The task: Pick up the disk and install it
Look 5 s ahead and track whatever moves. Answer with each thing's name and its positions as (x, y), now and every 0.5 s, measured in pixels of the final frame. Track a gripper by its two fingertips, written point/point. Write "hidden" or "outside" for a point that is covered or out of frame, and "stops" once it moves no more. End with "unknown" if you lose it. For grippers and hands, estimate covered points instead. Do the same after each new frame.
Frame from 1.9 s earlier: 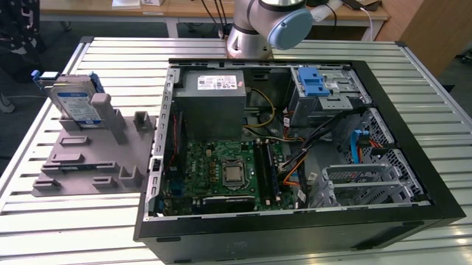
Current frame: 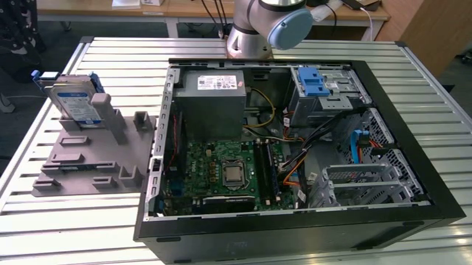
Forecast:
black robot gripper: (37, 65)/(41, 49) (37, 65)/(41, 50) (37, 66)/(41, 50) (37, 66)/(41, 50) (36, 66)/(40, 50) (36, 66)/(40, 51) (36, 67)/(40, 51) (35, 67)/(40, 52) (34, 70)/(40, 54) (32, 73)/(40, 56) (32, 75)/(41, 59)

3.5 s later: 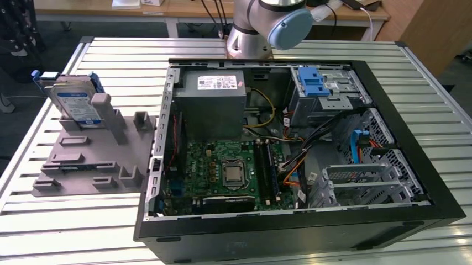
black robot gripper: (35, 67)/(40, 52) (34, 70)/(40, 54) (32, 73)/(40, 56) (32, 75)/(41, 59) (34, 78)/(44, 61) (36, 81)/(46, 63) (37, 83)/(49, 66) (39, 85)/(50, 68) stops

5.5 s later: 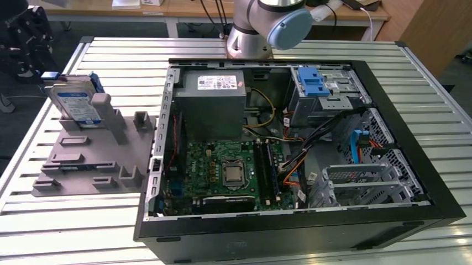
black robot gripper: (43, 88)/(53, 70) (44, 89)/(54, 72) (46, 91)/(56, 74) (47, 93)/(57, 75) (48, 94)/(57, 77) (49, 95)/(57, 78) stops

